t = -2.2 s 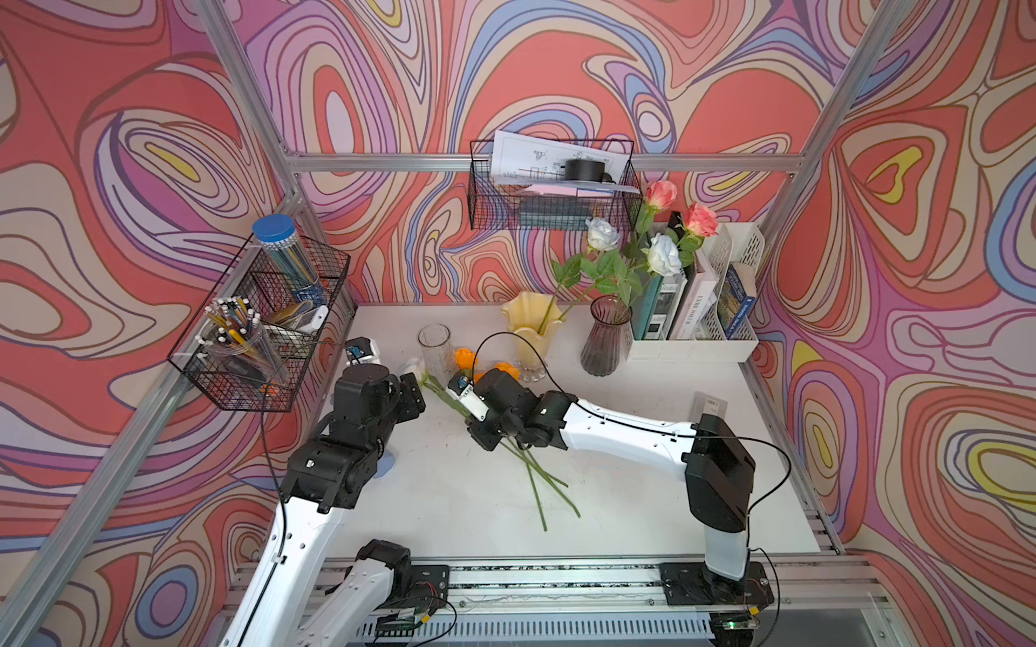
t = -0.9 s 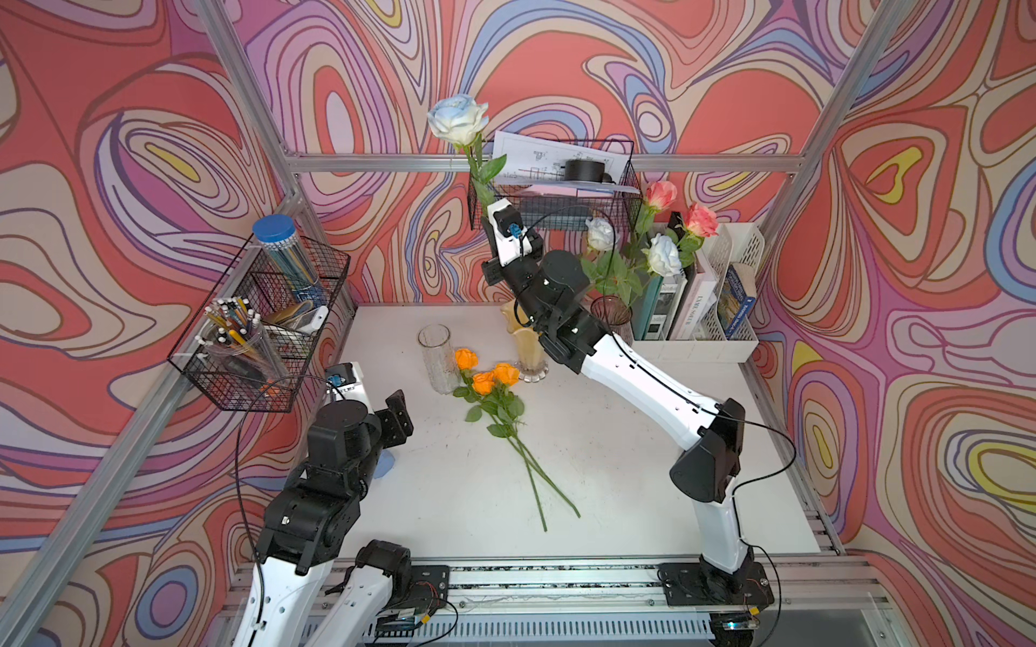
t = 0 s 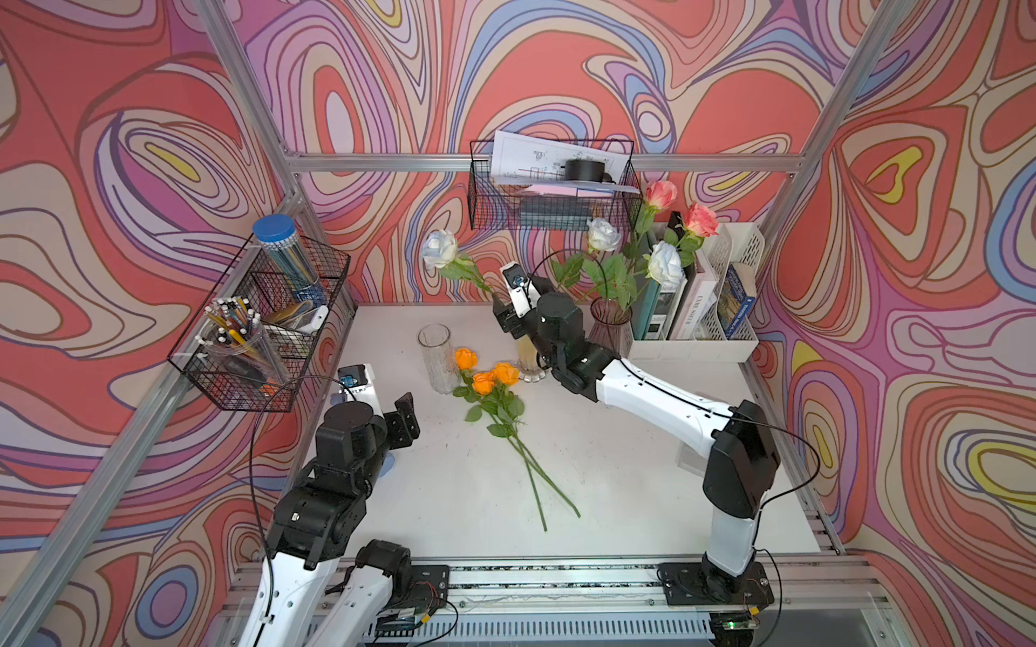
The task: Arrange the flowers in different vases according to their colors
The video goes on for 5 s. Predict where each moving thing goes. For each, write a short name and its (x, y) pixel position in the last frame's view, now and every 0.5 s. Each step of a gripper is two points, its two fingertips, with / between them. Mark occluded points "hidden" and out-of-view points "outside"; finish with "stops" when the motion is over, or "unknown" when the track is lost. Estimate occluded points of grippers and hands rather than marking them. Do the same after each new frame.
robot's right gripper: (496, 295)/(528, 277) (524, 329)/(557, 310) (507, 444)/(521, 427) (501, 467)/(509, 457) (505, 452)/(513, 444) (510, 449)/(518, 441) (508, 451)/(515, 444) (505, 455)/(511, 450) (501, 460)/(509, 453) stops

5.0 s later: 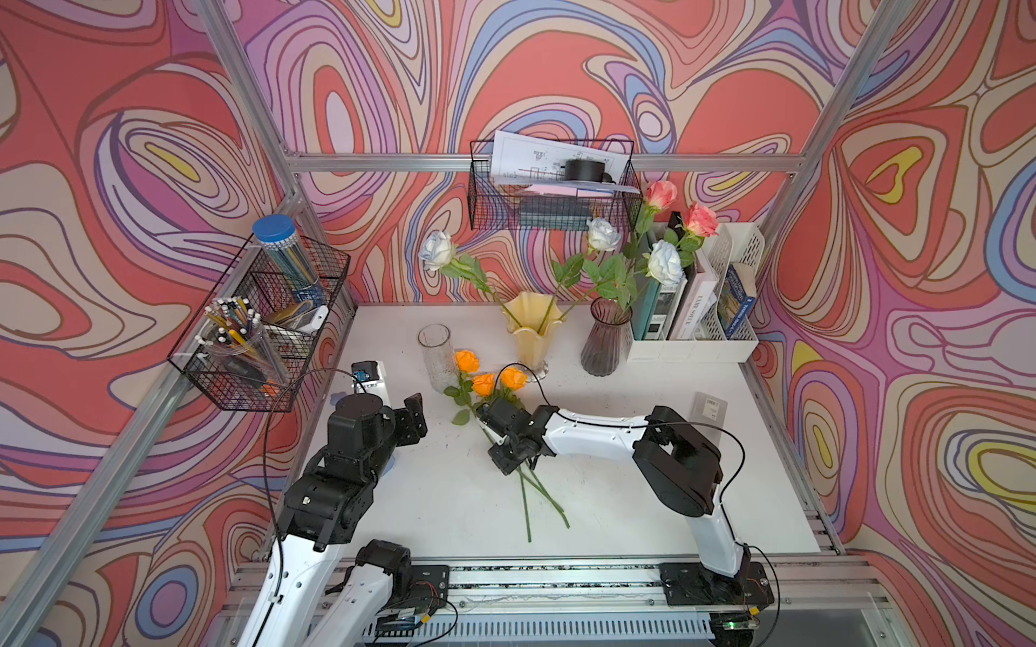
orange rose: (490, 425) (489, 421) (494, 406) (453, 371) (353, 191) (378, 150) (392, 184) (394, 233) (406, 275) (432, 280) (429, 278)
robot's left gripper: (385, 402)/(420, 396) (384, 402)/(420, 396) (382, 399)/(418, 393) (359, 402)/(397, 394) (353, 425)/(390, 415) (365, 427)/(402, 419) stops
robot's right gripper: (502, 457)/(503, 456) (502, 452)/(503, 451) (518, 440)/(519, 439) (517, 458)/(518, 457) (411, 286)/(412, 285) (404, 261)/(405, 260) (406, 265)/(407, 264) (410, 307)/(411, 306) (422, 338)/(441, 319) (443, 386)/(463, 366) (494, 453)/(514, 445)

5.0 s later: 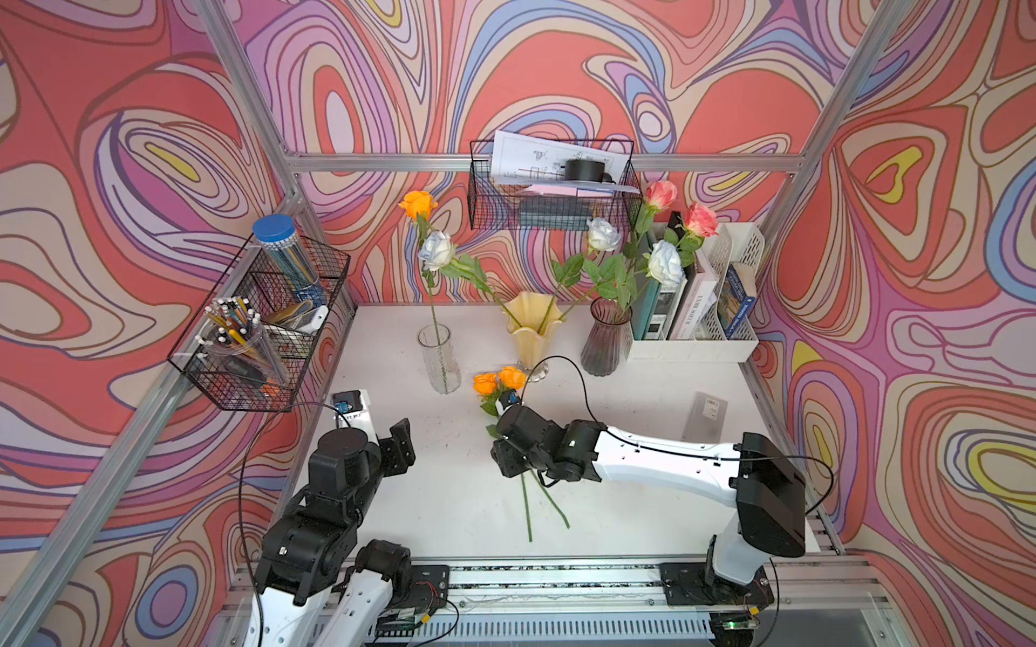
orange rose: (516, 440) (516, 440) (516, 440) (518, 437) (523, 431) (512, 411) (475, 404) (419, 359) (373, 307) (366, 279) (382, 262)
robot's left gripper: (372, 428)/(408, 421) (372, 428)/(408, 421) (372, 428)/(408, 421) (371, 428)/(407, 422) (371, 429)/(407, 422) (371, 429)/(407, 422) (371, 429)/(407, 422) (369, 429)/(405, 422) (369, 429)/(405, 422) (375, 428)/(409, 421) (395, 434)/(427, 424)
robot's right gripper: (494, 453)/(514, 445) (515, 464)/(528, 461) (515, 473)/(525, 470) (515, 463)/(516, 463) (526, 454)/(527, 454) (515, 437)/(516, 437) (497, 436)/(498, 436) (430, 401)/(430, 400) (398, 358)/(399, 357) (383, 322)/(384, 321) (402, 291)/(403, 290)

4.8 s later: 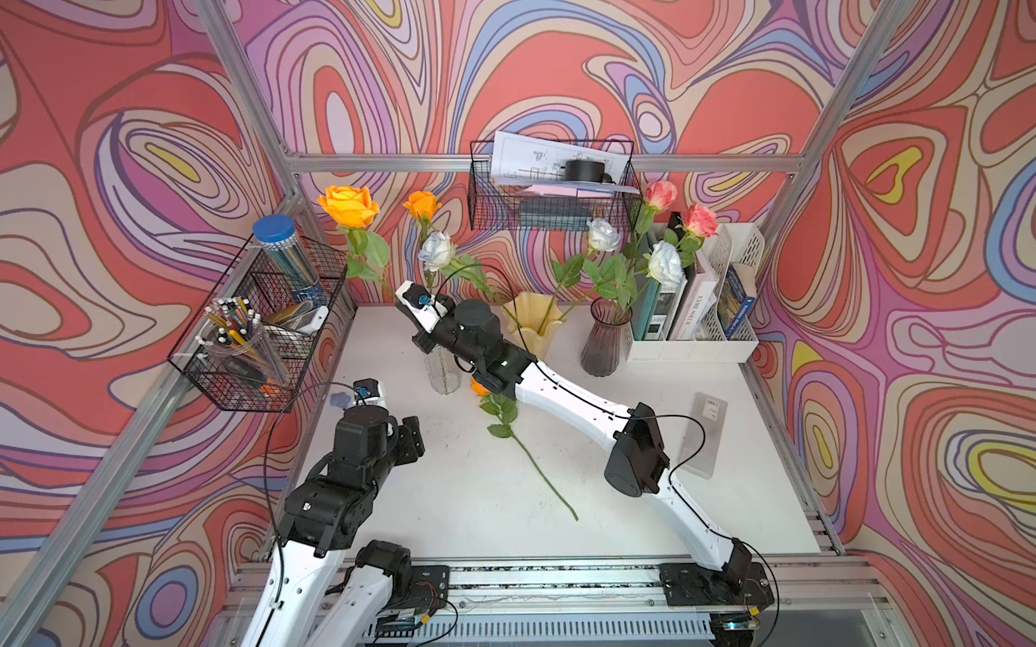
orange rose: (379, 270) (387, 249) (396, 282) (406, 315) stops
orange rose: (516, 438) (516, 438) (516, 438) (516, 438) (516, 438) (516, 438) (516, 438) (516, 438) (518, 438) (516, 434) (487, 397)
robot's left gripper: (383, 427)/(417, 420) (405, 452)/(434, 440) (413, 454)/(440, 441) (428, 443)/(453, 432) stops
robot's right gripper: (398, 303)/(399, 302) (403, 285)/(404, 284) (411, 300)/(412, 299) (418, 334)/(425, 324) (426, 324)/(446, 302) (480, 401)/(493, 386) (505, 439)/(518, 427) (515, 460)/(527, 449) (519, 450)/(523, 447) (532, 449)/(533, 448) (509, 428)/(510, 427)

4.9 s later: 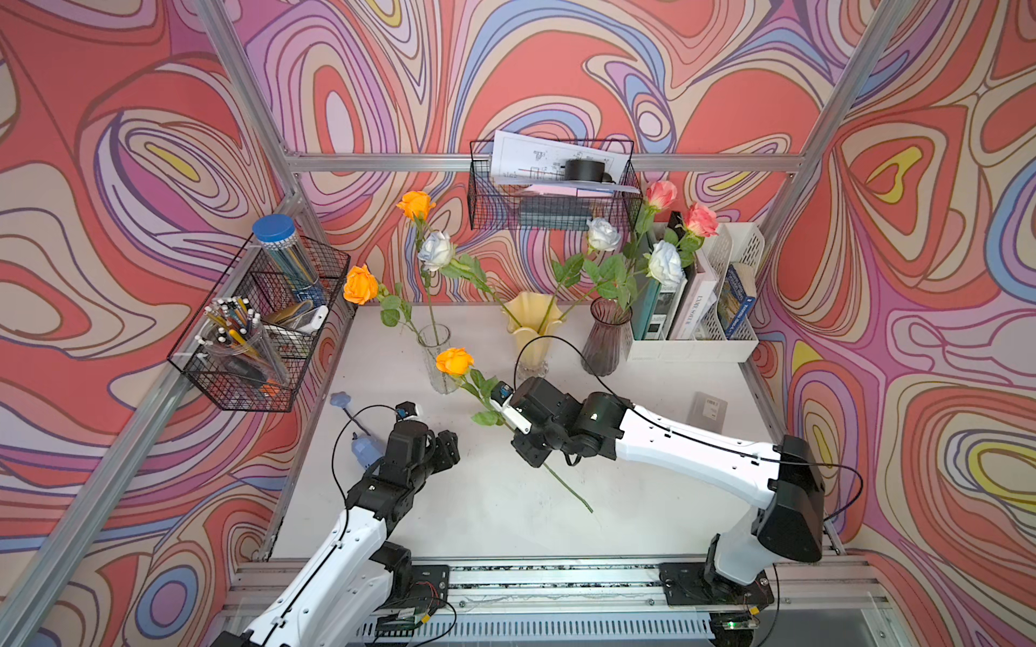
orange rose: (503, 416) (421, 328) (360, 274) (390, 257) (402, 304) (405, 319) stops
robot's left gripper: (430, 445)/(456, 437) (431, 446)/(456, 437) (431, 447)/(456, 438) (432, 447)/(457, 439) (432, 447)/(457, 439) (432, 448)/(458, 439) (420, 441)/(458, 430) (381, 412)/(423, 401) (383, 406)/(423, 399) (393, 392)/(433, 389) (394, 393)/(433, 390)
robot's right gripper: (519, 436)/(520, 435) (444, 362)/(445, 361) (380, 304)/(381, 302) (402, 276)/(403, 274) (413, 338)/(427, 321) (443, 311)/(473, 280) (549, 384)/(590, 363) (659, 376)/(704, 384) (664, 382)/(705, 390) (665, 367)/(705, 374) (662, 372)/(701, 378)

